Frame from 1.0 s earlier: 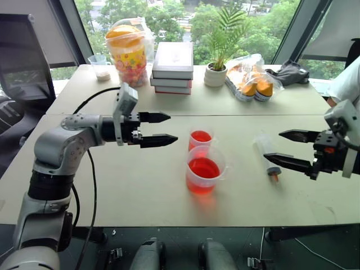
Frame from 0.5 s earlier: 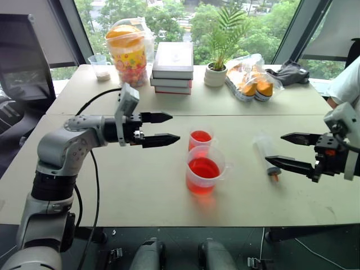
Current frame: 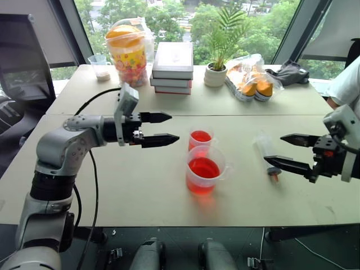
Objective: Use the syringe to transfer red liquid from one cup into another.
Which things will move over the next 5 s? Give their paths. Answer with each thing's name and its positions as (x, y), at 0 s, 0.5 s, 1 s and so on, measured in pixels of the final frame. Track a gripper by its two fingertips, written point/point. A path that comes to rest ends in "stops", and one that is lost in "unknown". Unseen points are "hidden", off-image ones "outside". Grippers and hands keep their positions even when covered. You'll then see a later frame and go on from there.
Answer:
clear plastic syringe: (267, 155) (267, 155) (265, 154) (262, 134) (244, 87) (222, 113) (207, 144) (207, 144) (208, 140) (206, 140) (209, 118)
left gripper: (173, 116)/(180, 138) (174, 114)/(182, 136) (178, 116)/(185, 138) (178, 114)/(186, 136) (179, 108)/(186, 130) (190, 106)/(195, 128) (204, 108)/(207, 128) (210, 119)/(211, 122) (211, 112)/(211, 115) (207, 106)/(208, 109) (193, 94)/(196, 106)
right gripper: (280, 138)/(263, 157) (285, 133)/(263, 140) (273, 140)/(253, 147) (261, 125)/(247, 130) (248, 76)/(229, 83) (227, 101)/(208, 109) (209, 132)/(194, 142) (210, 133)/(195, 143) (211, 129)/(196, 140) (210, 130)/(194, 140) (213, 111)/(196, 121)

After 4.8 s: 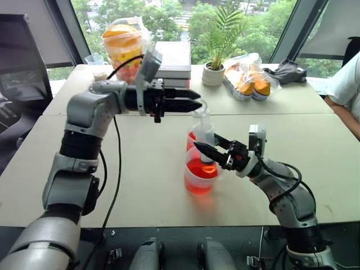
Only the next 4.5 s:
clear plastic syringe: (205, 140) (215, 85) (209, 81) (202, 97) (202, 100) (202, 100) (201, 99) (206, 93) (213, 83) (247, 114)
left gripper: (201, 96)/(203, 105) (179, 90)/(185, 106) (178, 75)/(187, 95) (195, 58)/(206, 76) (205, 55)/(214, 69) (207, 60)/(213, 69) (209, 66)/(211, 70) (199, 67)/(205, 76) (180, 82)/(188, 99) (174, 103)/(182, 123)
right gripper: (209, 132)/(193, 142) (220, 81)/(201, 89) (214, 77)/(196, 83) (207, 92)/(191, 98) (206, 93)/(190, 100) (206, 92)/(190, 99) (206, 90)/(190, 98) (211, 84)/(194, 91) (218, 73)/(201, 79) (248, 104)/(234, 109)

